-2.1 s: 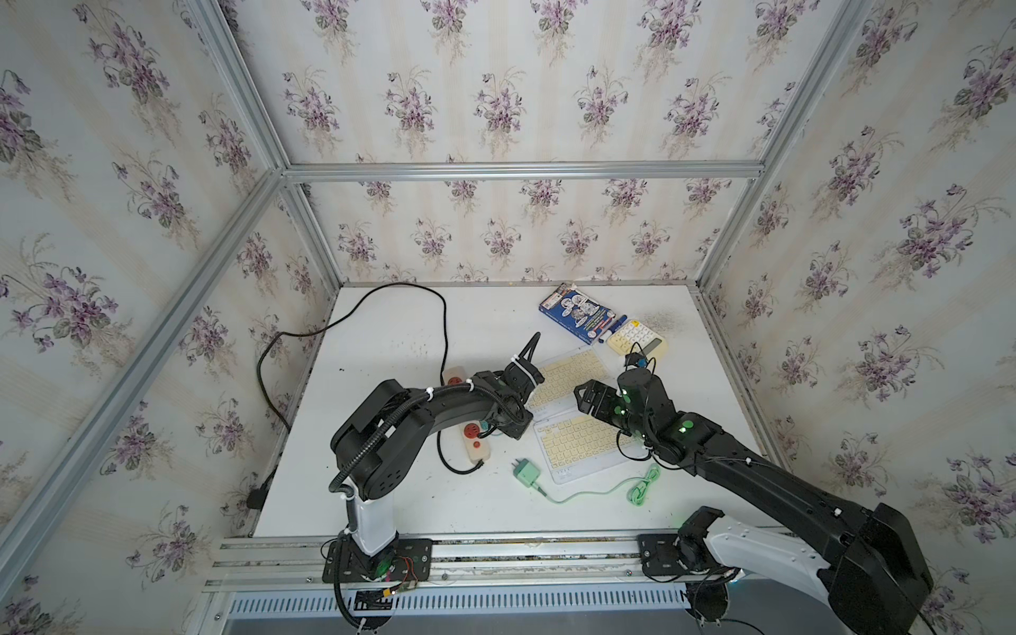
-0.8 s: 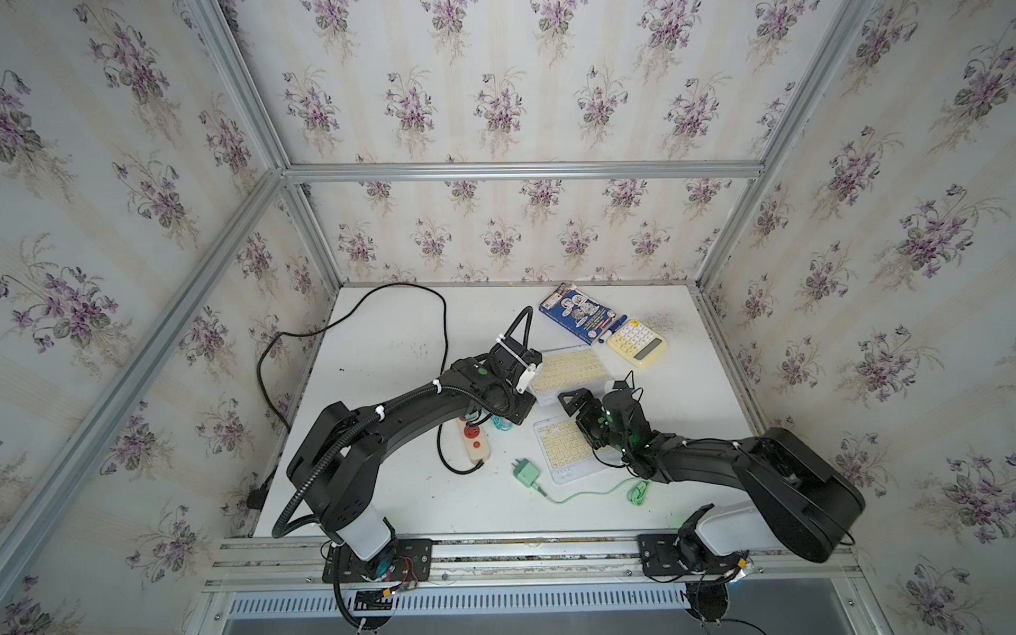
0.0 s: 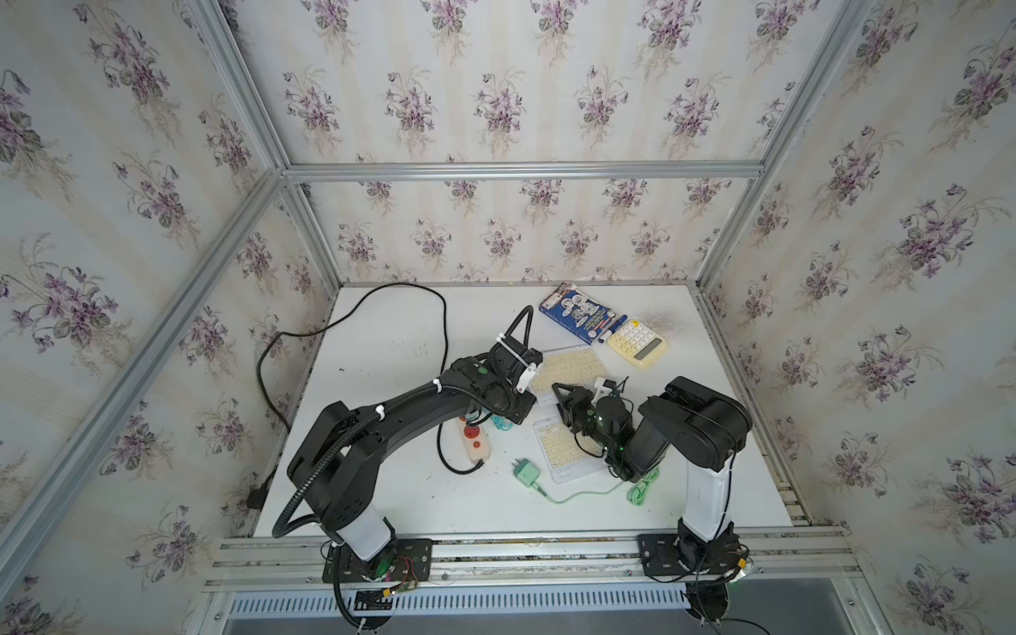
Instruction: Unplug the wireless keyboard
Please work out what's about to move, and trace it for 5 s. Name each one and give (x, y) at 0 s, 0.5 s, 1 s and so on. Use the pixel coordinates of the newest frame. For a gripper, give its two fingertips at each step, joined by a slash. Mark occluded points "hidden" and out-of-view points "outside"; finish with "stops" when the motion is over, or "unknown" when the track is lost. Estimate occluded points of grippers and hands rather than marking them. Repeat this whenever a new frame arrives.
white keyboard with yellow keys: (564, 378) (575, 364) (591, 349) (593, 344) (594, 338) (598, 335) (598, 337) (594, 341) (587, 344) (586, 341) (608, 349)
robot's left gripper: (522, 406)/(522, 407) (513, 399)/(531, 410) (510, 405)/(529, 419) (522, 398)/(540, 414) (534, 397)/(552, 414) (541, 398)/(557, 413) (554, 403)/(557, 406) (550, 408)/(553, 411) (543, 411)/(546, 414) (542, 409)/(545, 412) (531, 417)/(534, 420)
robot's right gripper: (554, 386)/(555, 396) (559, 383)/(559, 385) (575, 369)/(575, 371) (573, 374)/(575, 375) (574, 370)/(577, 370) (577, 366)/(580, 367) (576, 367)/(578, 368) (573, 370)/(575, 371) (569, 372)/(571, 373) (567, 369)/(569, 369) (588, 360)/(590, 361)

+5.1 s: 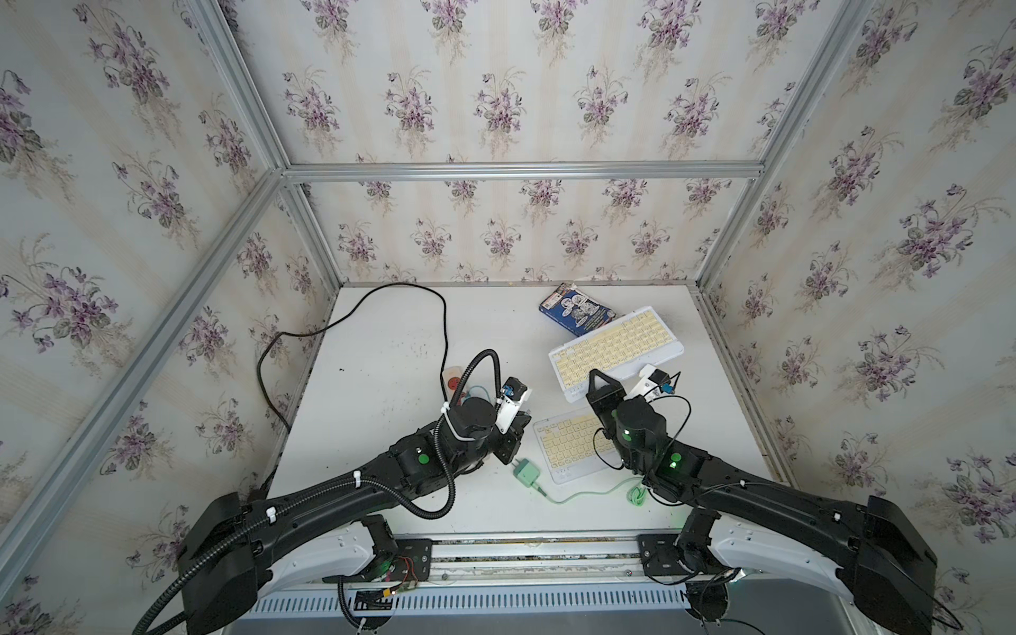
white keyboard with yellow keys: (616, 352) (594, 387) (571, 388) (561, 386) stops
robot's left gripper: (526, 415)/(528, 417) (512, 407)/(515, 409) (512, 406)/(515, 408) (511, 406)/(514, 408) (512, 406)/(515, 408) (503, 393)/(519, 400) (447, 372)/(472, 376) (418, 394)/(431, 386) (434, 384)/(442, 378) (451, 387)/(458, 382) (463, 391)/(469, 387)
robot's right gripper: (592, 371)/(593, 373) (576, 401)/(577, 404) (548, 394)/(549, 397) (541, 391)/(542, 396) (543, 379)/(549, 409) (554, 372)/(565, 406) (534, 369)/(559, 385) (467, 420)/(497, 407) (456, 418)/(483, 406) (458, 414)/(475, 407) (463, 409)/(474, 405)

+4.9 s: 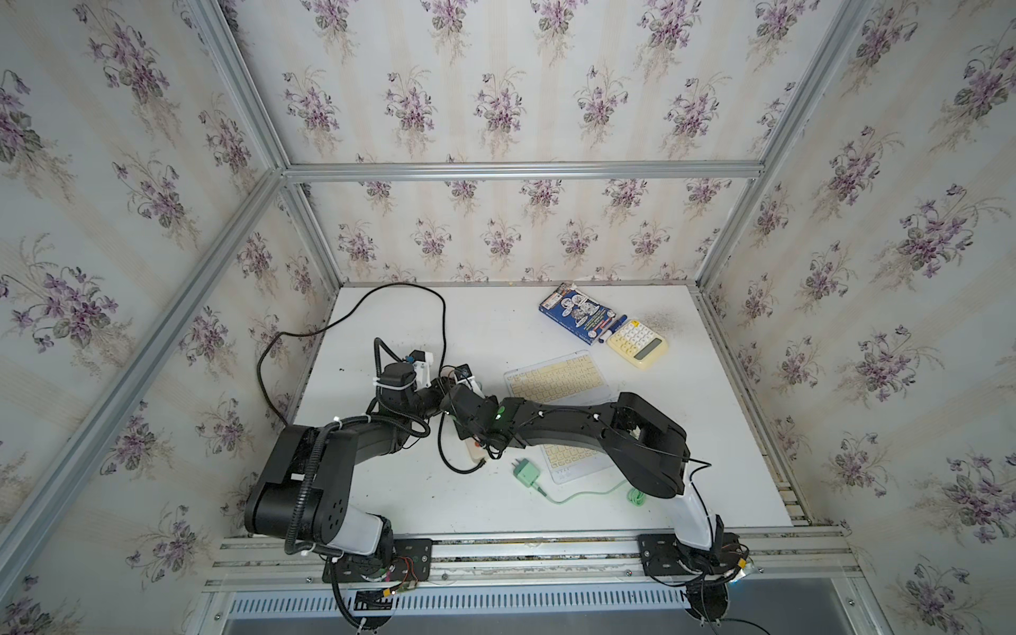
robot's right gripper: (463, 409)/(473, 406) (463, 409)/(475, 405) (463, 411)/(474, 407) (464, 413)/(475, 409) (465, 413)/(477, 410) (467, 413)/(478, 410) (466, 414)/(477, 411) (466, 411)/(477, 409) (467, 412)/(479, 408) (482, 402)/(494, 400) (488, 402)/(498, 405)

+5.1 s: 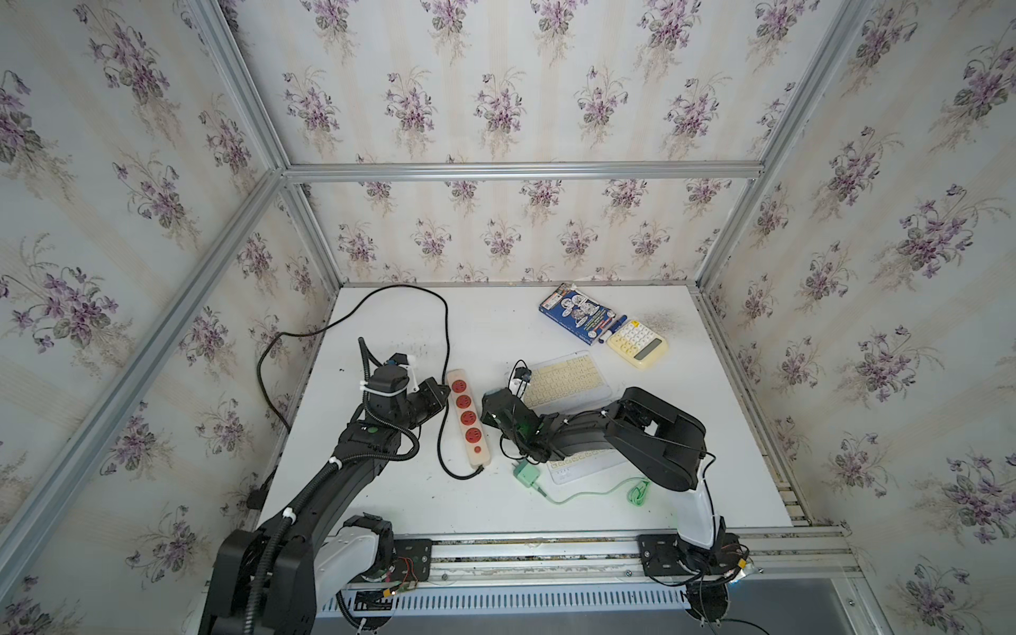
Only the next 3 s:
robot's left gripper: (449, 388)/(449, 388) (439, 385)/(441, 384) (403, 386)/(428, 376) (351, 394)/(394, 380) (338, 403)/(380, 386) (349, 389)/(390, 376) (370, 372)/(409, 367)
robot's right gripper: (484, 400)/(493, 403) (472, 405)/(480, 410) (480, 405)/(506, 414) (508, 380)/(540, 385) (631, 358)/(670, 363) (646, 373)/(685, 376) (635, 366)/(674, 365)

